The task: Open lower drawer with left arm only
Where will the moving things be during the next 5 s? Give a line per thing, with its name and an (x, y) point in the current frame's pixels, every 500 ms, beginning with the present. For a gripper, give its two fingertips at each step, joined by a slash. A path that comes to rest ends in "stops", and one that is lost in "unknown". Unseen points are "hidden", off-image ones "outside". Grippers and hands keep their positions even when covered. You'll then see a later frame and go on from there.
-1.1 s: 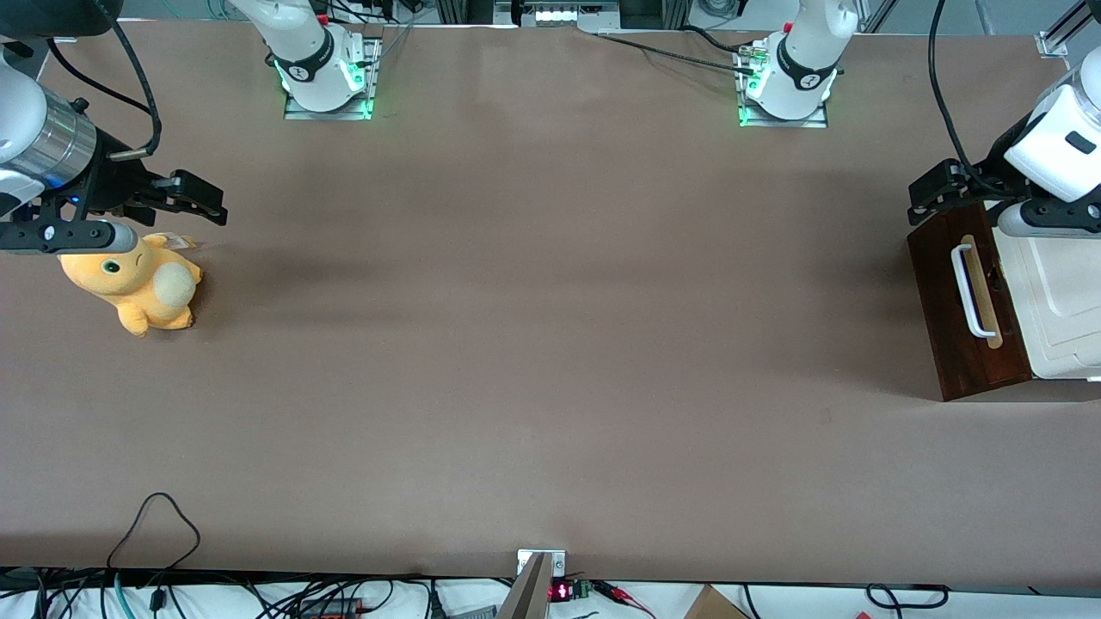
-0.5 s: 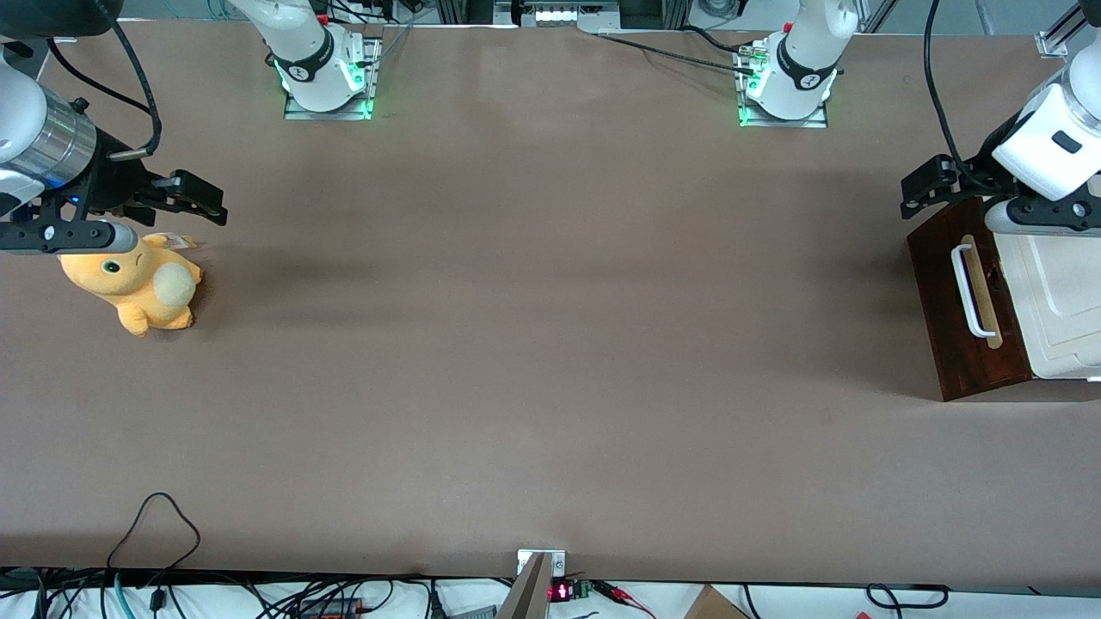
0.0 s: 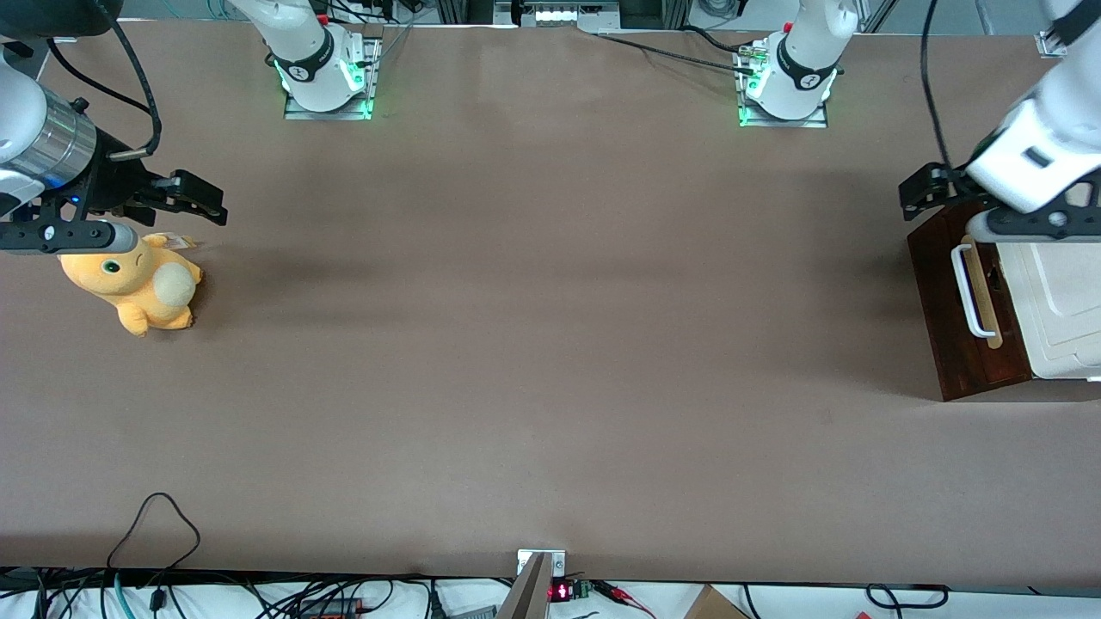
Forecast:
gripper: (908, 214)/(983, 214) (859, 228)/(929, 210) (876, 244)/(929, 228) (901, 249)/(954, 238) (924, 264)/(970, 252) (943, 276)/(983, 265) (950, 279)/(981, 270) (960, 283)/(990, 276) (962, 285)/(984, 280) stops

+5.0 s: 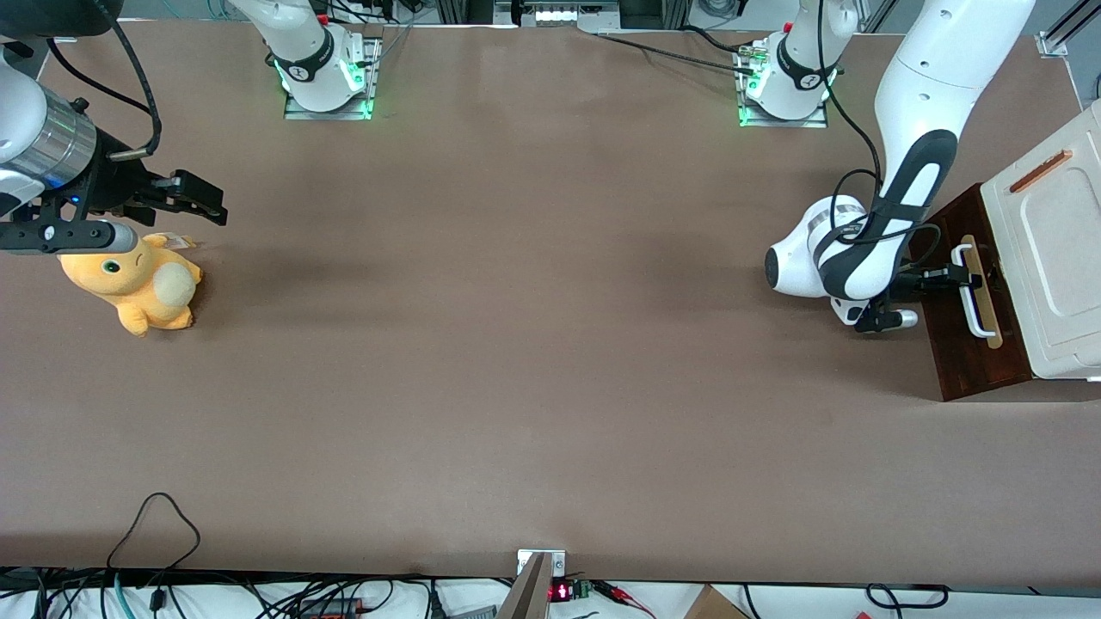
dark wooden drawer with white handle: (1029, 292) (1029, 292) (1027, 292) (1019, 292) (1000, 293) (981, 294) (966, 294) stops
gripper: (963, 286)/(981, 281) (967, 285)/(981, 281) (972, 284)/(980, 282) (964, 286)/(973, 284) (938, 289)/(945, 287) (924, 291)/(932, 289) (905, 293)/(913, 290) (878, 301)/(900, 295) (837, 287)/(884, 271) (839, 248)/(905, 230) (876, 214)/(945, 208)

